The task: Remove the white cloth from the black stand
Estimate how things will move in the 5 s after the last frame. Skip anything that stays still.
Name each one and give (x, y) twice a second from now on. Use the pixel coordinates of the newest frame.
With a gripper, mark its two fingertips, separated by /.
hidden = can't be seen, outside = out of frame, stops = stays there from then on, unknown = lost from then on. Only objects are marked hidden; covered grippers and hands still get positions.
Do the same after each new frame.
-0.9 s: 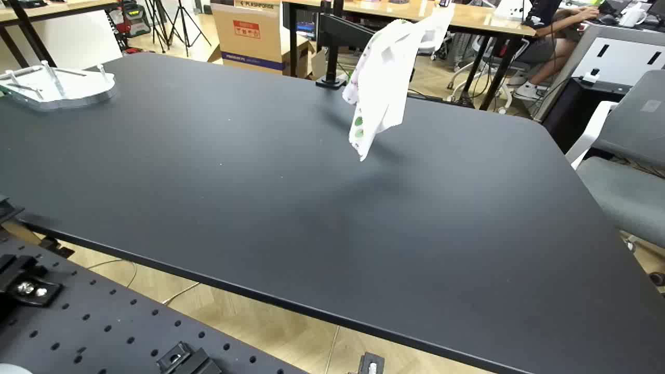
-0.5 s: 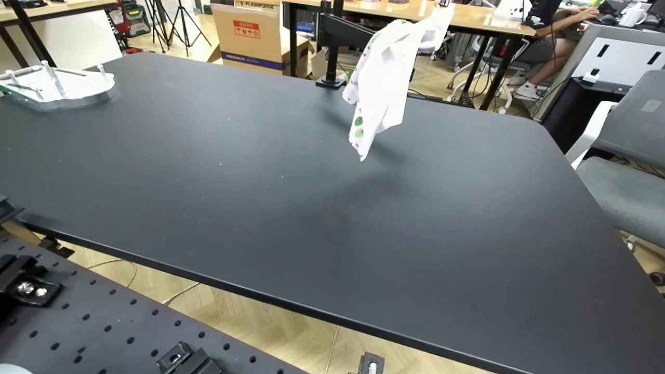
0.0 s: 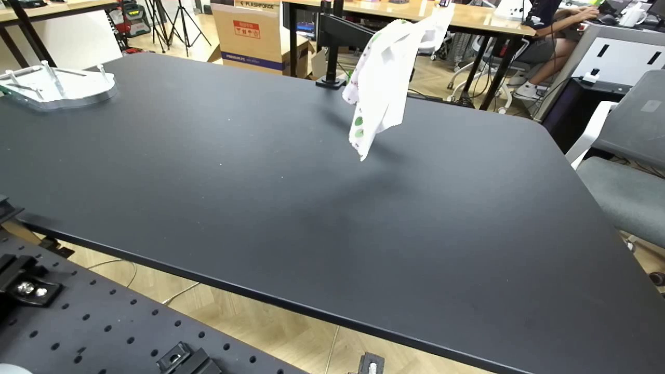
white patterned cloth: (387, 76) (387, 76) (387, 76) (387, 76) (387, 76) (385, 77) (384, 79) (383, 77) (351, 96) (277, 96) (271, 123)
black robot gripper: outside outside outside outside outside outside (408, 25)/(435, 29) (404, 20)/(410, 21) outside (273, 17)/(277, 17) (265, 35)/(281, 37)

